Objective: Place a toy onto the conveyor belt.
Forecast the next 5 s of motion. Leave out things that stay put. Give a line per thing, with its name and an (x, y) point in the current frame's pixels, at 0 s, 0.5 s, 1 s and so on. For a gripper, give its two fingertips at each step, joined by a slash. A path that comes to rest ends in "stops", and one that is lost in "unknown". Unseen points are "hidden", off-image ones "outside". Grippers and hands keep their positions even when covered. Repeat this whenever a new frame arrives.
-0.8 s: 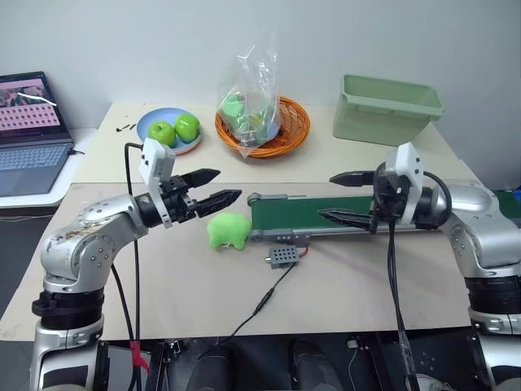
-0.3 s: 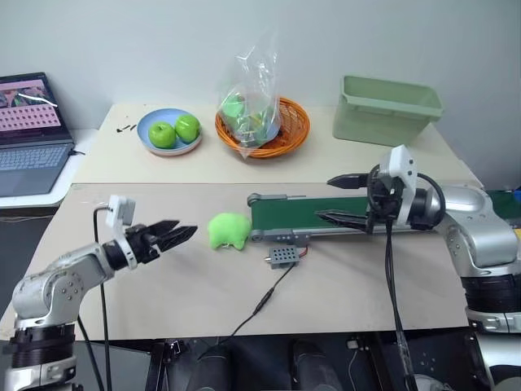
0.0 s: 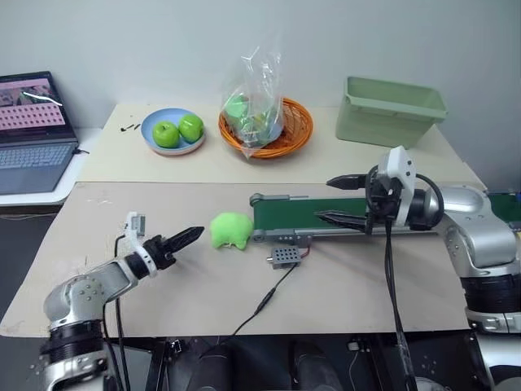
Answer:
green plush toy: (230, 231) (230, 231) (230, 231) (227, 194) (224, 158) (236, 141) (272, 185) (291, 209) (326, 210) (365, 207) (404, 207)
left gripper: (195, 228)/(204, 227) (206, 225)/(215, 223) (224, 227)/(231, 225) (218, 191)/(228, 194) (212, 155)/(225, 163) (225, 137)/(234, 151) (269, 179)/(266, 190) (279, 199)/(274, 215) (258, 193)/(263, 215) (230, 183)/(247, 209) (231, 177)/(249, 202)
right gripper: (326, 183)/(314, 213) (332, 182)/(319, 213) (335, 180)/(322, 210) (336, 179)/(323, 210) (337, 179)/(324, 210) (338, 178)/(324, 209) (340, 177)/(326, 207) (344, 179)/(328, 209) (343, 174)/(328, 205) (340, 169)/(326, 201) (336, 170)/(323, 203)

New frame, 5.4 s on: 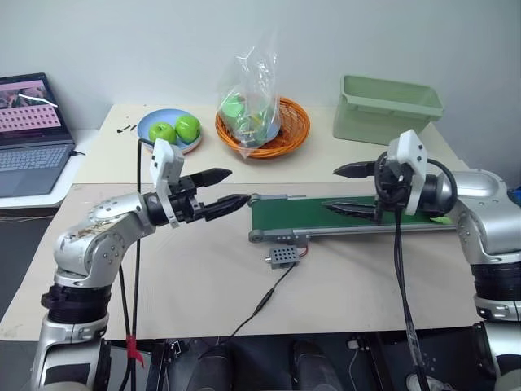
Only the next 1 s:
right gripper: (333, 172)/(321, 204) (333, 163)/(322, 197) (334, 158)/(323, 193)

